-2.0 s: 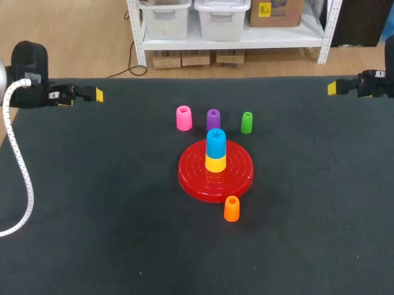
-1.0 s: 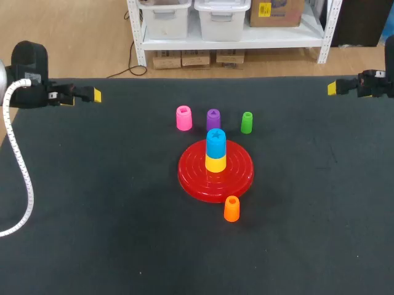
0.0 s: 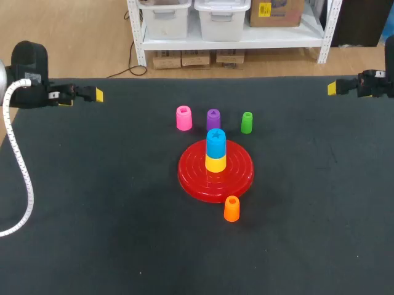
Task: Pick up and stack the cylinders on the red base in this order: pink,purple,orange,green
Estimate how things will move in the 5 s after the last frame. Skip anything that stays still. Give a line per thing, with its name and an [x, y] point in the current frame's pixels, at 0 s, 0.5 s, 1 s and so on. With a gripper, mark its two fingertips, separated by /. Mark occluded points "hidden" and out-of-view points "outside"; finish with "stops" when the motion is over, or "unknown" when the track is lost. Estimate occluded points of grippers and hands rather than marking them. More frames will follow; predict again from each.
robot's left gripper: [71, 101]/[100, 98] [71, 101]/[100, 98] [95, 89]/[121, 93] [104, 93]/[119, 111] [88, 94]/[97, 112] [85, 93]/[96, 112] stops
robot's right gripper: [331, 92]/[358, 94] [331, 92]/[358, 94] [330, 92]/[358, 94] [331, 92]/[358, 94] [331, 92]/[358, 94] [330, 92]/[358, 94] [330, 92]/[358, 94] [323, 88]/[350, 86] [229, 72]/[257, 58] [175, 92]/[204, 74] [169, 103]/[197, 88]

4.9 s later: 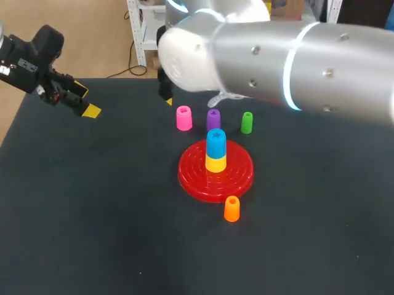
pink cylinder: [184, 118] [184, 118] [184, 118] [184, 118] [184, 118] [184, 118] [183, 111] [186, 102] [196, 109] [206, 116] [214, 119]
robot's right gripper: [170, 102]/[198, 86] [168, 111]/[195, 97] [167, 108]/[195, 93] [167, 111]/[196, 97] [169, 119]/[197, 105] [172, 119]/[197, 108] [179, 115]/[191, 110] [181, 87]/[194, 82] [192, 99]/[205, 94] [210, 117]/[223, 111] [204, 113]/[217, 106]

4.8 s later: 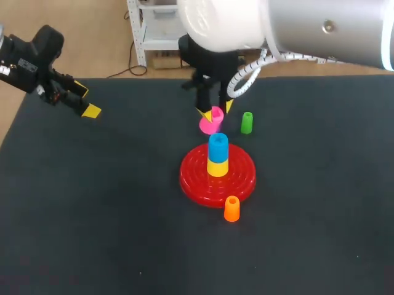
pink cylinder: [212, 120] [216, 117] [220, 116] [221, 125] [221, 132] [217, 132] stops
robot's right gripper: [211, 119]/[224, 113] [209, 108]/[222, 101] [222, 118]/[235, 111] [225, 129]/[238, 122] [219, 130]/[232, 123] [212, 129]/[225, 122] [210, 132]/[224, 125] [197, 97]/[229, 85] [202, 109]/[236, 99] [201, 117]/[234, 110] [204, 117]/[232, 112]

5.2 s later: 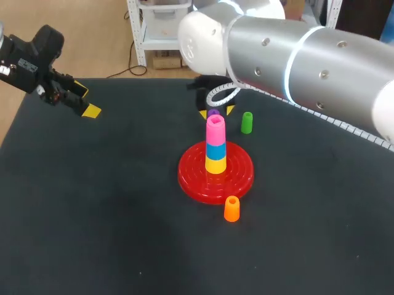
purple cylinder: [214, 121] [215, 120] [213, 117] [211, 114] [210, 89] [212, 92] [214, 99] [216, 109] [215, 112] stops
robot's right gripper: [207, 117]/[226, 114] [210, 120]/[225, 117] [208, 121]/[223, 118] [208, 117]/[220, 114] [204, 85]/[216, 81] [205, 72]/[218, 68] [214, 111]/[227, 104] [213, 109]/[226, 102] [209, 109]/[222, 103] [213, 107]/[226, 101] [214, 112]/[227, 106]

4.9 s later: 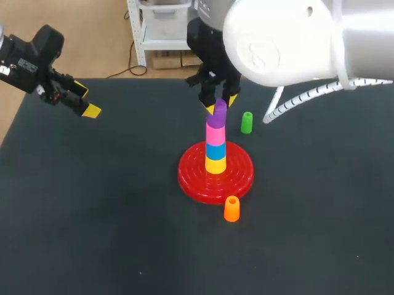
robot's right gripper: [213, 111]/[226, 105] [211, 112]/[224, 106] [208, 109]/[221, 103] [209, 114]/[221, 107] [211, 116]/[223, 109] [199, 115]/[219, 105] [209, 118]/[240, 97] [226, 171]/[251, 142] [226, 199]/[248, 171] [225, 197]/[247, 170] [227, 216]/[248, 188]

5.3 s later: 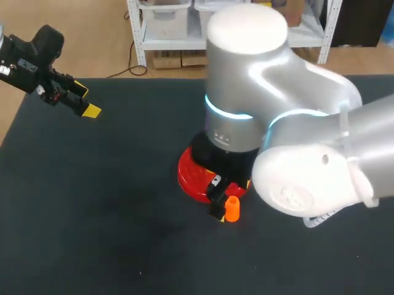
orange cylinder: [232, 209] [232, 209] [232, 209] [231, 208] [230, 195] [227, 139] [223, 84] [220, 89] [217, 95] stops
robot's right gripper: [222, 218]/[243, 188] [227, 214]/[244, 192] [230, 210]/[241, 197] [230, 209]/[241, 196] [228, 199]/[235, 190] [222, 118]/[231, 111] [223, 79]/[233, 71] [213, 85]/[221, 78] [213, 90]/[222, 83] [212, 95]/[221, 89] [225, 71]/[257, 59]

